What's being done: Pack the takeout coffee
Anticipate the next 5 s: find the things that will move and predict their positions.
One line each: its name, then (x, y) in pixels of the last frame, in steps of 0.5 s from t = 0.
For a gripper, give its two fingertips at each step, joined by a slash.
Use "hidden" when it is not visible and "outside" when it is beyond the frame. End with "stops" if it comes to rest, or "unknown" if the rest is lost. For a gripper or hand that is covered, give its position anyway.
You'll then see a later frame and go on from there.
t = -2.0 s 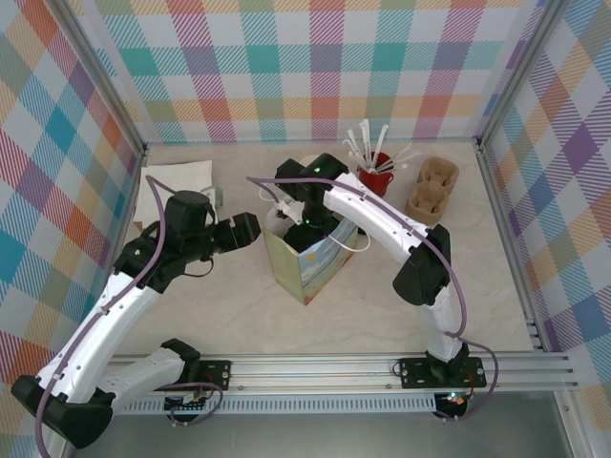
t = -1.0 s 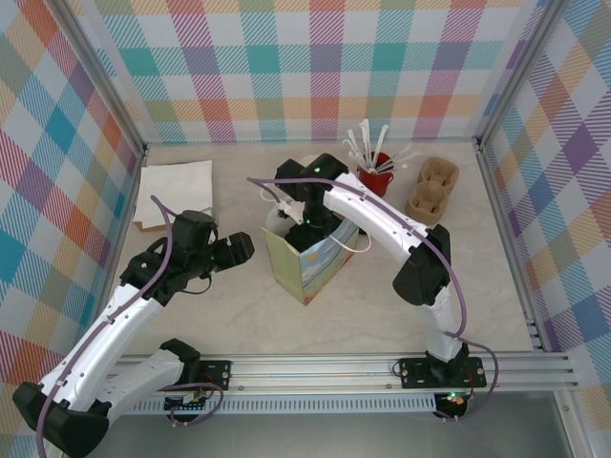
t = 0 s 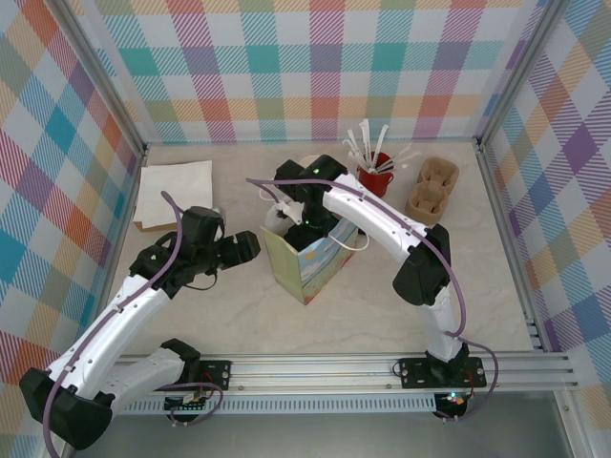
patterned paper bag: (308, 248) (308, 248) (307, 248) (307, 248) (309, 248) (312, 248) (314, 249) (316, 250) stops
robot's left gripper: (227, 254)/(254, 244) (229, 253)/(256, 244) (233, 254)/(258, 244) (235, 254)/(260, 244) (240, 254)/(265, 245) (226, 254)/(254, 241) (243, 247)/(267, 236) (245, 255)/(269, 244) (246, 256)/(269, 244) (231, 245)/(258, 233) (246, 196)/(269, 185)
robot's right gripper: (300, 260)/(322, 241) (297, 262)/(319, 244) (297, 261)/(319, 244) (297, 262)/(319, 244) (298, 261)/(321, 244) (303, 258)/(326, 242) (303, 259)/(326, 242) (302, 264)/(325, 248) (299, 262)/(325, 249) (308, 262)/(335, 250) (309, 259)/(335, 248)

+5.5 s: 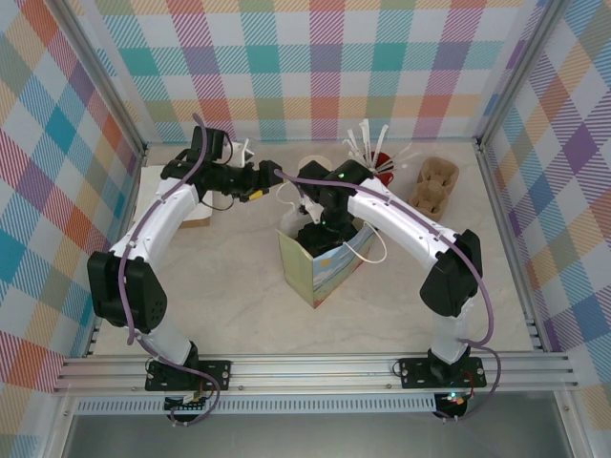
green coffee cup with black lid: hidden hidden hidden hidden hidden hidden hidden (324, 223) (332, 219) (339, 215) hidden
robot's left gripper: (268, 190)/(285, 180) (277, 191)/(288, 185) (281, 185)/(284, 183) (282, 187)/(288, 184) (283, 194)/(289, 191) (275, 192)/(276, 192) (256, 210)/(257, 210) (248, 217)/(261, 211) (265, 190)/(282, 185) (281, 186)/(298, 185) (313, 180)/(331, 188)
robot's right gripper: (310, 258)/(336, 247) (310, 258)/(336, 247) (310, 258)/(337, 247) (310, 257)/(337, 246) (310, 256)/(337, 245) (310, 252)/(337, 241) (315, 232)/(343, 223) (309, 230)/(336, 220) (317, 231)/(344, 221) (337, 213)/(368, 202) (357, 202)/(391, 192)

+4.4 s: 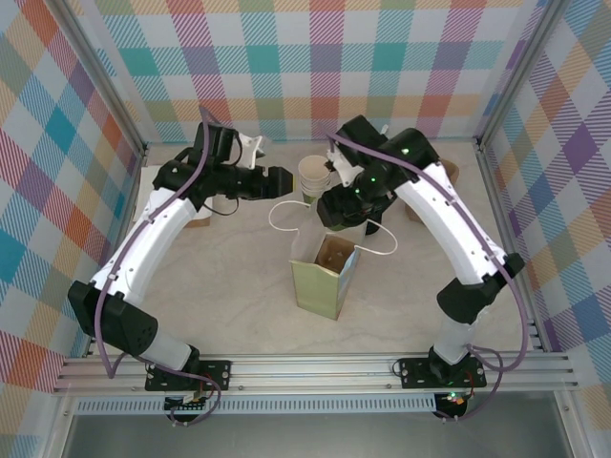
green coffee cup with black lid: (339, 215) hidden hidden hidden (325, 211) (315, 221) (317, 230) (322, 236) (324, 242) (323, 244) hidden
brown pulp cup carrier: (330, 263) (330, 263) (330, 263) (329, 258) (316, 261) (315, 263) (320, 263) hidden hidden hidden hidden
robot's left gripper: (278, 189)/(296, 187) (305, 180)/(324, 186) (324, 181)/(337, 193) (324, 183)/(324, 183) (289, 194)/(289, 194) (283, 196)/(283, 196) (277, 199)/(277, 199) (275, 201)/(275, 201) (274, 202)/(274, 202) (262, 204)/(273, 204) (260, 204)/(272, 203)
robot's right gripper: (329, 218)/(358, 207) (357, 202)/(391, 192) (358, 203)/(392, 193) (358, 204)/(392, 194) (338, 206)/(370, 198) (306, 224)/(335, 215) (304, 231)/(333, 221) (311, 241)/(339, 229) (314, 250)/(341, 236) (313, 254)/(340, 240) (315, 259)/(340, 243)

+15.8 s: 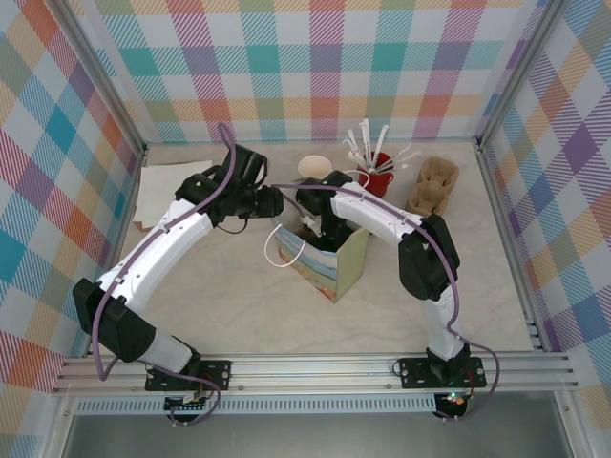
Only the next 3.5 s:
robot's left gripper: (262, 204)/(276, 203) (261, 204)/(277, 203) (261, 204)/(277, 203) (261, 204)/(277, 203) (261, 204)/(278, 204) (262, 205)/(281, 204) (253, 207)/(287, 205) (249, 204)/(283, 202)
robot's right gripper: (323, 271)/(346, 257) (323, 271)/(346, 257) (323, 273)/(346, 259) (323, 272)/(346, 259) (318, 271)/(344, 257) (314, 265)/(343, 251) (312, 255)/(342, 241) (313, 232)/(345, 217)

